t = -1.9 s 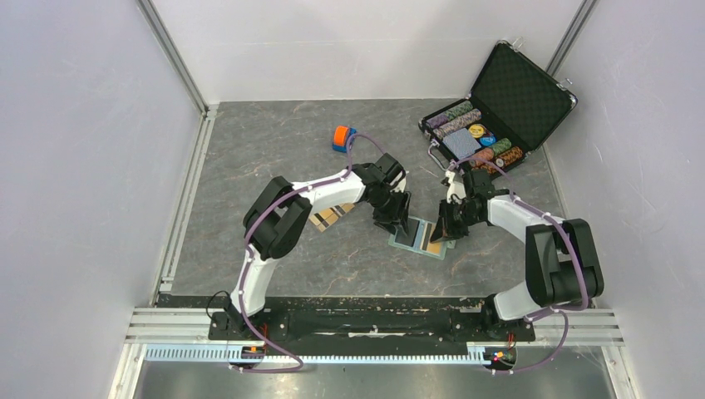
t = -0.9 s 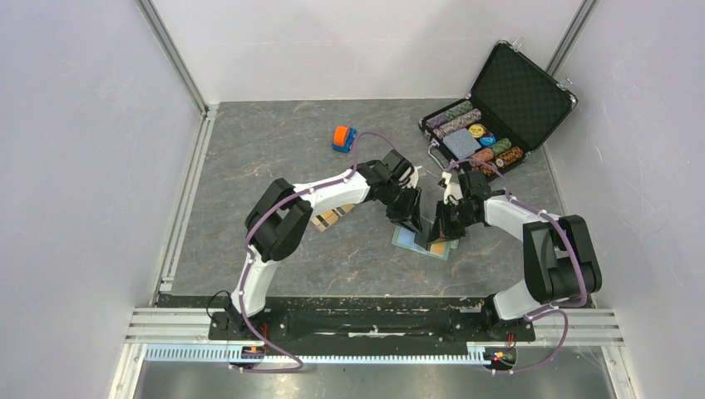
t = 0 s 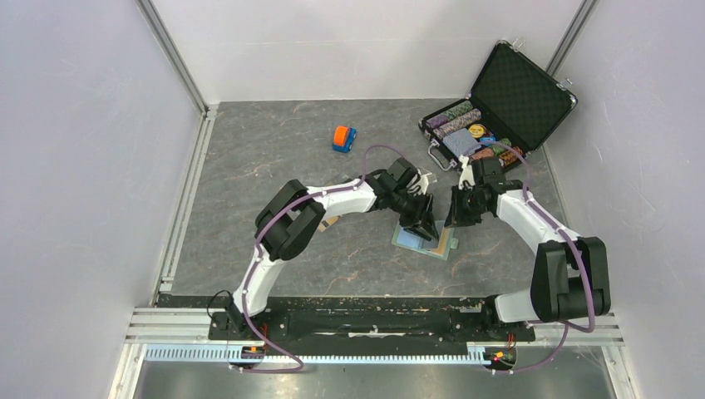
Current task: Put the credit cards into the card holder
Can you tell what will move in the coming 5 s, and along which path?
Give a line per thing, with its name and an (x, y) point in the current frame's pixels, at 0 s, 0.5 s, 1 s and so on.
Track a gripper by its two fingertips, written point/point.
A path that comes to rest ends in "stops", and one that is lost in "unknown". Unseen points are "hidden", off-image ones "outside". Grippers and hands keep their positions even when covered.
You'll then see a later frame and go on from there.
clear tray of cards: (334, 205) (334, 205) (334, 205) (334, 205) (334, 205) (338, 207) (342, 210) (345, 210) (347, 211) stops
robot's left gripper: (432, 239)/(438, 238) (414, 218)/(422, 217) (349, 181)/(358, 175) (303, 202)/(317, 194) (304, 219)/(314, 214) (313, 224)/(315, 223) stops
robot's right gripper: (445, 225)/(445, 225) (443, 206)/(444, 206) (389, 184)/(399, 182) (328, 191)/(336, 189) (328, 207)/(337, 204) (329, 213)/(335, 211) (330, 216)/(330, 216) (329, 214)/(329, 214) (320, 211)/(323, 211) (319, 212)/(327, 212) (320, 215)/(329, 215)

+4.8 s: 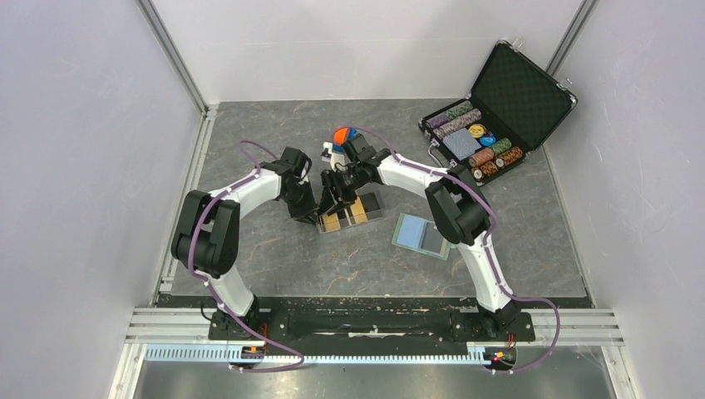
gold credit card with black stripe: (329, 218) (329, 218) (329, 218) (328, 214) (327, 209) (355, 188) (399, 199) (422, 228) (429, 237) (425, 236) (421, 231)
clear tray of cards: (350, 212) (350, 212) (350, 212) (349, 212) (349, 212) (340, 209) (333, 207) stops
robot's left gripper: (318, 222)/(318, 222) (318, 222)/(318, 222) (318, 222)/(319, 222) (318, 222)/(319, 222) (318, 222)/(319, 222) (306, 220)/(306, 220) (299, 199)/(312, 193) (390, 229)/(398, 230) (391, 236)/(396, 236) (389, 237)/(390, 237) (389, 237)/(389, 237)
robot's right gripper: (319, 214)/(327, 214) (319, 213)/(328, 212) (320, 212)/(327, 211) (324, 212)/(327, 211) (326, 214)/(326, 214) (353, 176)/(353, 176) (406, 208)/(406, 208) (430, 230)/(430, 230) (431, 240)/(431, 240) (427, 239)/(427, 239) (424, 232)/(424, 232)

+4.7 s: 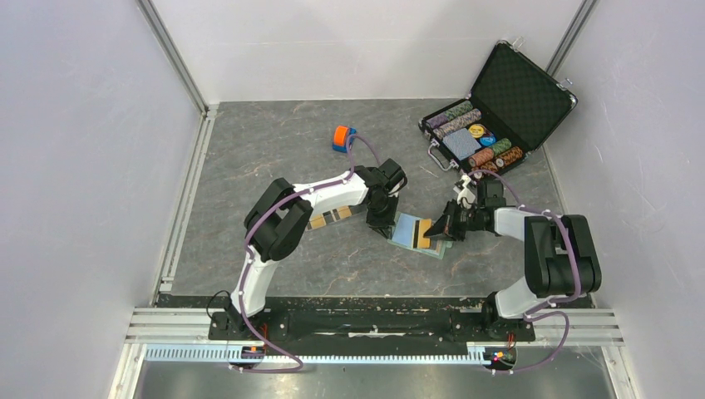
green card holder: (420, 236) (419, 232) (418, 232) (416, 231) (413, 231) (411, 232) (413, 232) (414, 233) (408, 235) (394, 233) (381, 232)
black credit card: (430, 237) (428, 234) (428, 233) (425, 232) (423, 232) (421, 232) (422, 232) (422, 233) (413, 235) (398, 233) (391, 233)
gold credit card with black stripe: (422, 234) (419, 229) (411, 228) (407, 229) (404, 230) (401, 231) (402, 232) (402, 233) (394, 234) (381, 229) (378, 230)
robot's left gripper: (389, 237)/(389, 237) (390, 237)/(390, 237) (390, 238)/(390, 238) (386, 237)/(389, 237) (382, 222)/(391, 221) (383, 229)/(394, 229) (387, 226)/(394, 226) (393, 225)/(393, 225) (388, 224)/(388, 224) (376, 222)/(376, 222) (376, 217)/(378, 217)
robot's right gripper: (425, 235)/(425, 235) (423, 230)/(423, 230) (414, 231)/(414, 231) (402, 228)/(408, 231) (397, 225)/(410, 230) (397, 230)/(404, 233) (394, 229)/(404, 233) (392, 228)/(404, 233) (390, 223)/(407, 229) (396, 223)/(417, 226) (399, 232)/(413, 235)

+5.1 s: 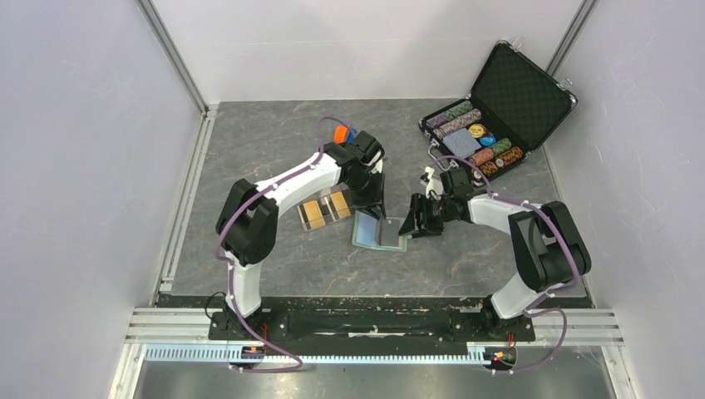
green card holder: (380, 231) (378, 234) (386, 238) (388, 238) (387, 238) (388, 239) (392, 244) (396, 253) stops
black credit card: (390, 233) (388, 235) (396, 238) (398, 238) (397, 238) (398, 239) (402, 245) (407, 254) stops
gold credit card with black stripe: (378, 230) (369, 233) (377, 235) (378, 235) (377, 235) (378, 236) (382, 241) (386, 250) stops
robot's left gripper: (381, 218)/(385, 218) (386, 221)/(395, 220) (349, 235)/(365, 233) (338, 220)/(356, 217) (360, 234)/(374, 231) (362, 232)/(374, 229) (346, 243)/(359, 241) (356, 246)/(368, 244) (372, 240)/(380, 239) (384, 237)/(389, 236) (385, 238)/(386, 238)
robot's right gripper: (400, 234)/(411, 236) (407, 238)/(410, 238) (418, 241)/(419, 241) (420, 242)/(420, 242) (418, 242)/(418, 242) (418, 242)/(418, 242) (423, 247)/(424, 247) (430, 259)/(430, 259) (425, 260)/(426, 260) (422, 259)/(422, 259) (415, 257)/(416, 257)

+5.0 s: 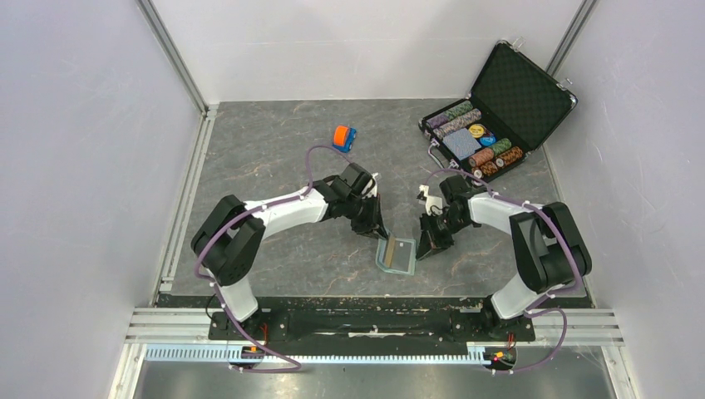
robot's left gripper: (386, 238)/(386, 238) (396, 254)/(407, 252) (399, 251)/(399, 251) (389, 251)/(389, 251) (390, 252)/(390, 252) (396, 250)/(406, 249) (401, 250)/(406, 249) (406, 249)/(406, 249) (400, 249)/(400, 249) (394, 250)/(394, 250) (393, 251)/(393, 251)
robot's right gripper: (417, 257)/(418, 257) (410, 259)/(411, 259) (406, 252)/(415, 253) (406, 240)/(412, 240) (404, 239)/(404, 239) stops

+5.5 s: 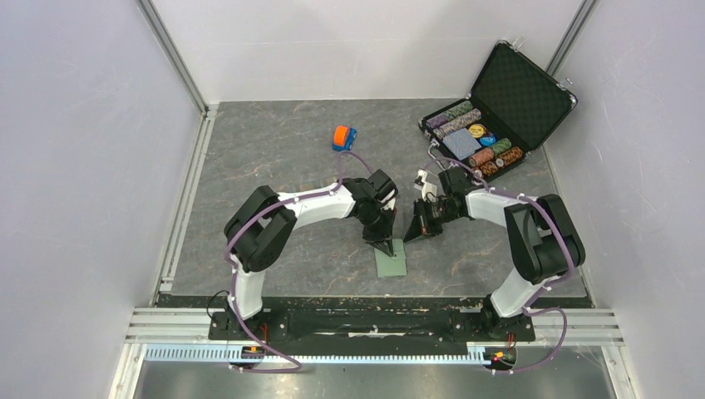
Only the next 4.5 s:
robot's right gripper: (404, 240)/(404, 240) (397, 245)/(397, 245) (398, 255)/(398, 255) (400, 252)/(400, 252) (399, 250)/(399, 250) stops

